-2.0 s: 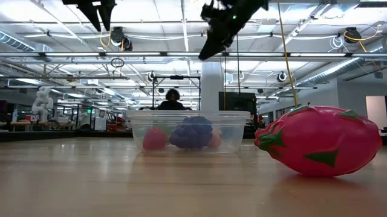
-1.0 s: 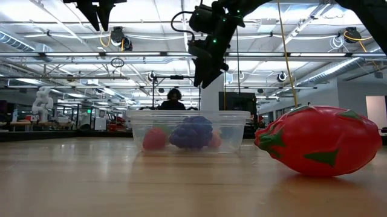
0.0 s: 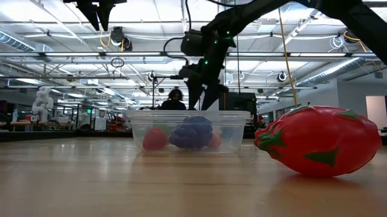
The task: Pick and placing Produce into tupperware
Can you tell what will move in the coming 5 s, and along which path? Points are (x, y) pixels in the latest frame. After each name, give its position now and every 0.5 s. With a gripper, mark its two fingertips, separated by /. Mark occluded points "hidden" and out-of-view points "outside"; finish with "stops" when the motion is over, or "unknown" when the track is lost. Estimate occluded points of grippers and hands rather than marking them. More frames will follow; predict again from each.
robot's right gripper: (192, 110)/(203, 112) (197, 121)/(208, 123) (198, 122)/(210, 124) (198, 127)/(209, 129) (200, 130)/(211, 132) (196, 129)/(208, 132) (200, 134)/(212, 136) (197, 136)/(209, 139) (197, 136)/(207, 139) stops

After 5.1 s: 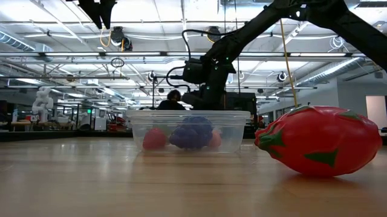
red strawberry with green leaves: hidden hidden hidden (211, 65) (211, 106) (218, 124) (215, 126) (212, 124) (209, 120) (205, 115) (206, 118)
robot's right gripper: (199, 136)/(204, 137) (204, 111)/(209, 113) (207, 68)/(209, 73) (207, 61)/(208, 69) (211, 104)/(211, 108) (219, 122)/(219, 124) (216, 121)/(217, 124) (214, 121)/(214, 124) (215, 121)/(215, 124) (207, 111)/(207, 115) (204, 110)/(204, 114)

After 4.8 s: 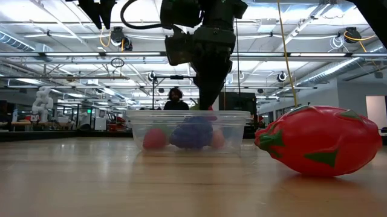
red strawberry with green leaves: (204, 113) (210, 125) (211, 127) (212, 127) (211, 127) (211, 127) (210, 131) (210, 134) stops
round orange peach: (216, 139) (216, 139) (220, 140) (222, 140) (222, 140) (222, 140) (224, 140) (226, 141) stops
robot's right gripper: (205, 110)/(204, 114) (210, 120)/(210, 123) (211, 121)/(211, 124) (211, 121)/(211, 124) (210, 121)/(209, 124) (211, 121)/(210, 124) (210, 120)/(210, 124) (209, 113)/(209, 118) (183, 48)/(182, 60) (178, 62)/(182, 66) (180, 80)/(185, 85)

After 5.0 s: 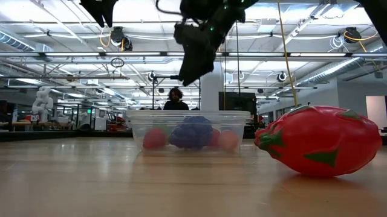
robot's right gripper: (180, 80)/(185, 85) (182, 113)/(187, 114) (183, 127)/(187, 128) (183, 129)/(186, 130) (186, 142)/(189, 142) (187, 142)/(190, 142) (191, 143)/(194, 143) (194, 123)/(196, 125) (204, 126)/(205, 128) (210, 139)/(210, 139) (208, 142)/(209, 142)

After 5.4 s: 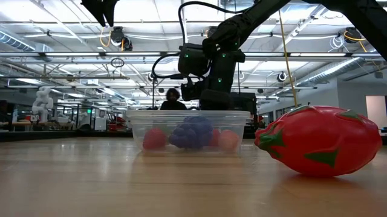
small red berry: hidden hidden hidden hidden (197, 75) (196, 78) (199, 95) (210, 112) (217, 115) stops
robot's left gripper: (105, 27)/(112, 27) (105, 27)/(112, 27) (105, 27)/(112, 27) (105, 27)/(112, 27) (110, 33)/(116, 34) (113, 36)/(119, 37) stops
robot's right gripper: (208, 142)/(209, 142) (208, 142)/(208, 142) (208, 139)/(208, 139) (208, 139)/(208, 139) (201, 98)/(202, 99) (197, 62)/(196, 66) (200, 100)/(199, 102) (216, 117)/(215, 118) (220, 118)/(219, 119) stops

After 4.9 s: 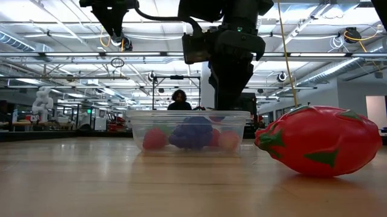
robot's right gripper: (219, 117)/(218, 118) (219, 117)/(218, 118) (220, 117)/(218, 118) (220, 117)/(219, 118) (219, 116)/(217, 118) (215, 68)/(212, 73) (261, 44)/(257, 52) (298, 99)/(297, 102) (284, 101)/(285, 106) (287, 116)/(287, 119) (282, 121)/(286, 125)

